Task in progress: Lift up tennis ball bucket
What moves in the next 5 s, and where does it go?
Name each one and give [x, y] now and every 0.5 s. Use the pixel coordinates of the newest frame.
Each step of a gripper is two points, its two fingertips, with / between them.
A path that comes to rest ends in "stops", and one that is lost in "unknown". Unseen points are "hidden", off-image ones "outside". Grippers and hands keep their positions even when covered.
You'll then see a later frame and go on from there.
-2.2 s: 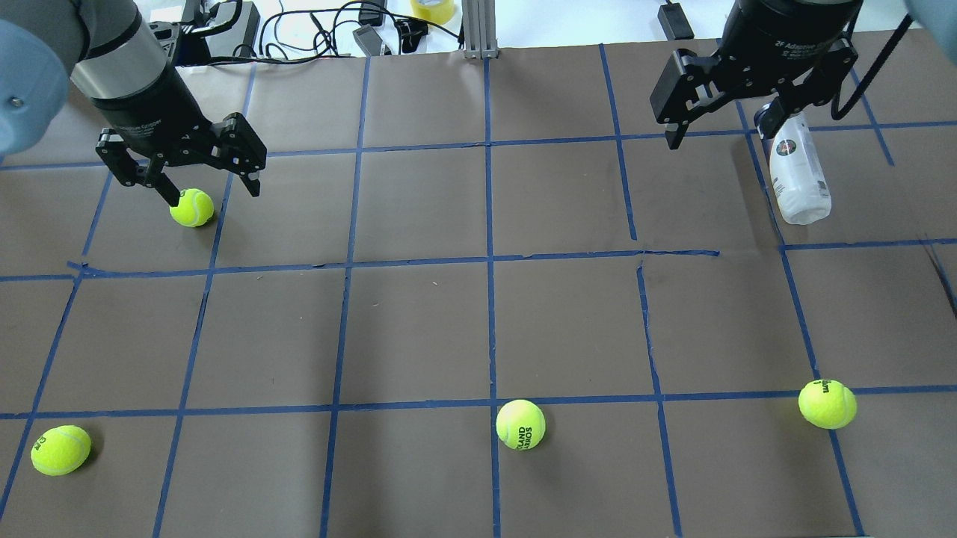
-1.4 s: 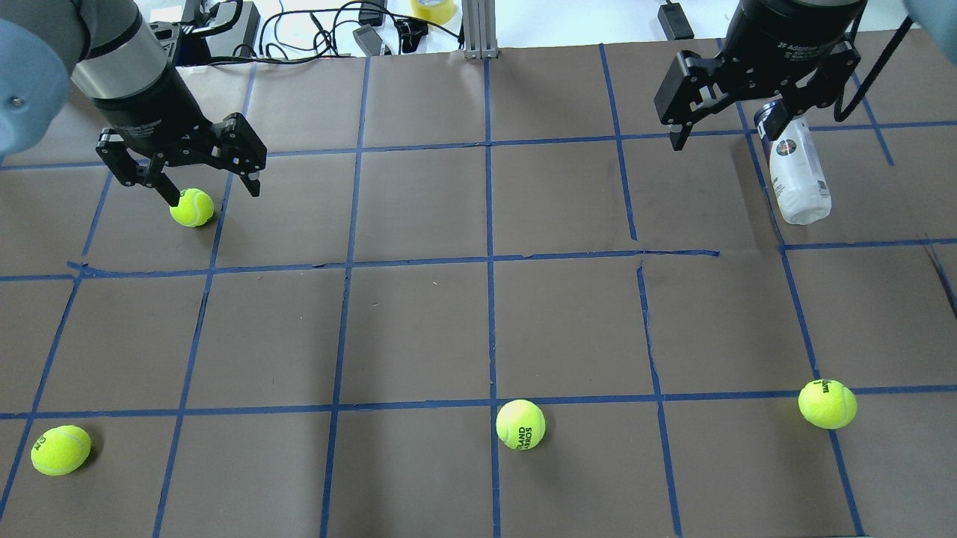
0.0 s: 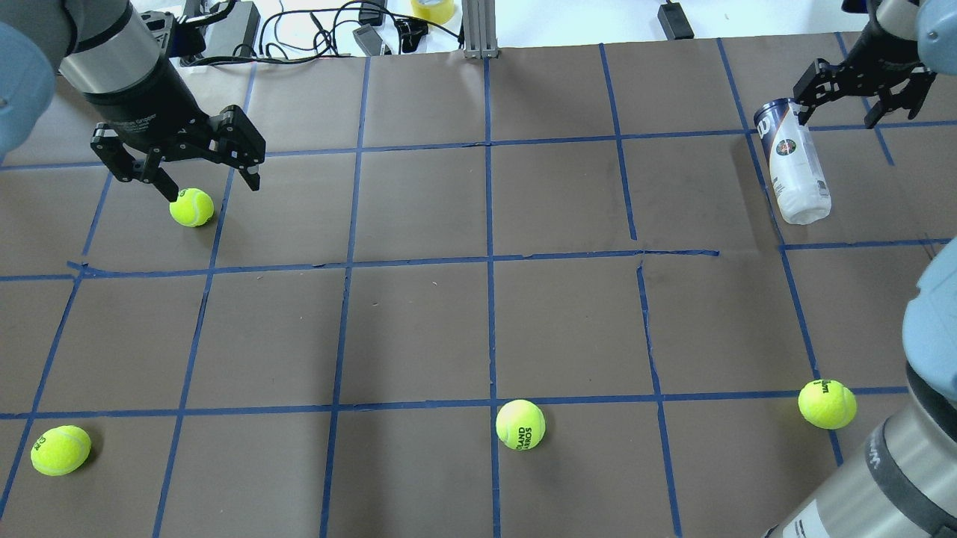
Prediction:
white and navy tennis ball can: [792, 161] [792, 161] [792, 161] [792, 161] [791, 161] [786, 160] [731, 146] [642, 141] [547, 160] [495, 183] [474, 206]
robot's left gripper: [179, 196]/[254, 186] [188, 196]/[265, 189] [192, 196]/[269, 190] [192, 197]/[269, 190] [193, 203]/[270, 197] [193, 205]/[270, 199] [188, 205]/[266, 200] stops
robot's right gripper: [805, 120]/[867, 123] [788, 135]/[843, 138] [774, 153]/[826, 155] [763, 164]/[812, 165] [760, 172]/[808, 173] [761, 173]/[801, 174] [734, 162]/[770, 157] [622, 164]/[650, 145] [538, 183]/[553, 154] [483, 217]/[482, 181] [471, 243]/[467, 209]

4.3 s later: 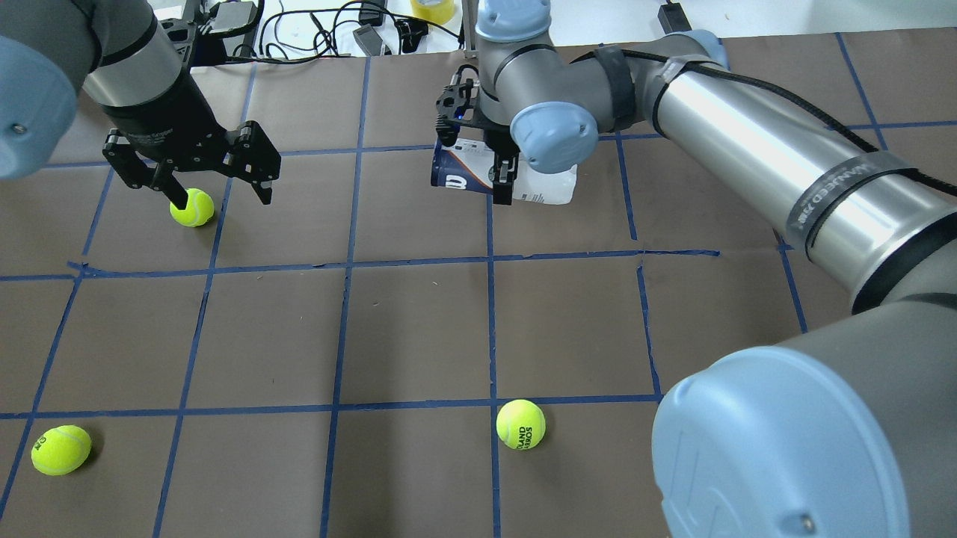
white and navy tennis ball can: [504, 173] [483, 196] [462, 219] [449, 237] stops
robot's left gripper: [188, 204]/[265, 199] [184, 201]/[262, 196] [184, 201]/[262, 195] [184, 201]/[262, 196] [184, 200]/[262, 195] [189, 200]/[265, 194] [214, 187]/[285, 180] [271, 180]/[329, 161] [302, 192]/[347, 173] [324, 201]/[364, 180] [355, 209]/[388, 187]
robot's right gripper: [505, 201]/[509, 167] [476, 234]/[471, 199] [462, 252]/[460, 217] [457, 258]/[459, 216] [460, 242]/[467, 193] [518, 191]/[536, 144] [633, 161]/[667, 113] [702, 149]/[766, 112] [694, 122]/[778, 104] [684, 88]/[775, 83] [678, 124]/[768, 123]

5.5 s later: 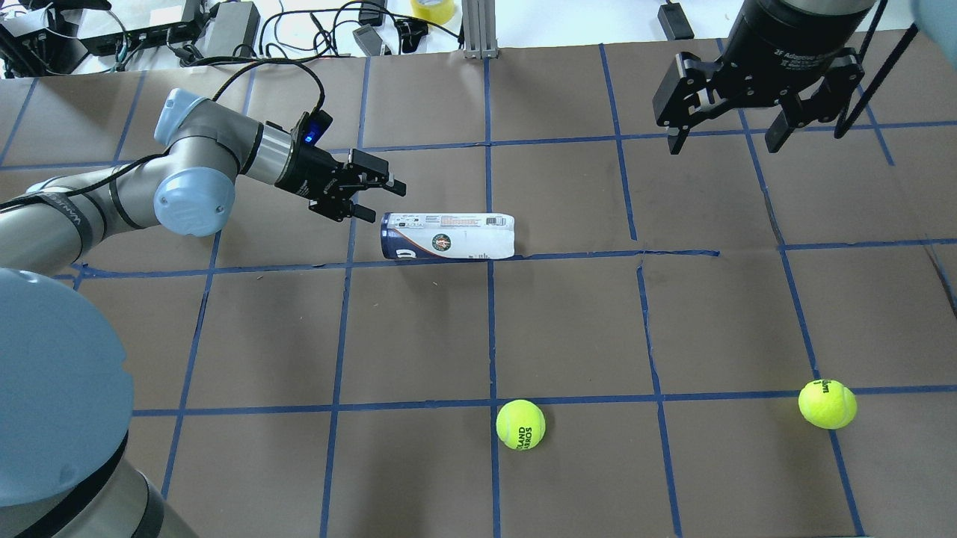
white and navy tennis ball can: [447, 236] [447, 236] [450, 236] [453, 232] [430, 200] [390, 156] [362, 142] [360, 143] [377, 155] stops
robot's left gripper: [376, 218]/[405, 193] [384, 230]/[412, 205] [389, 232]/[415, 209] [408, 227]/[415, 221] [397, 178]/[398, 176] [373, 113]/[373, 113] [358, 102]/[358, 102] [380, 116]/[380, 116] [382, 131]/[405, 130] [356, 118]/[415, 116] [294, 104]/[362, 99]

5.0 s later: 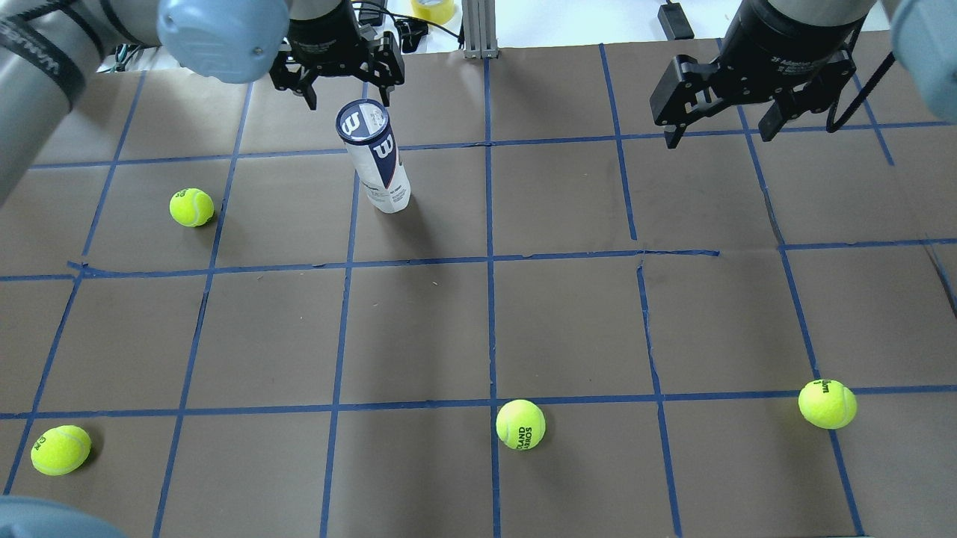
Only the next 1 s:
robot's left gripper: [296, 104]/[365, 99] [211, 121]/[284, 111] [166, 137]/[240, 126]

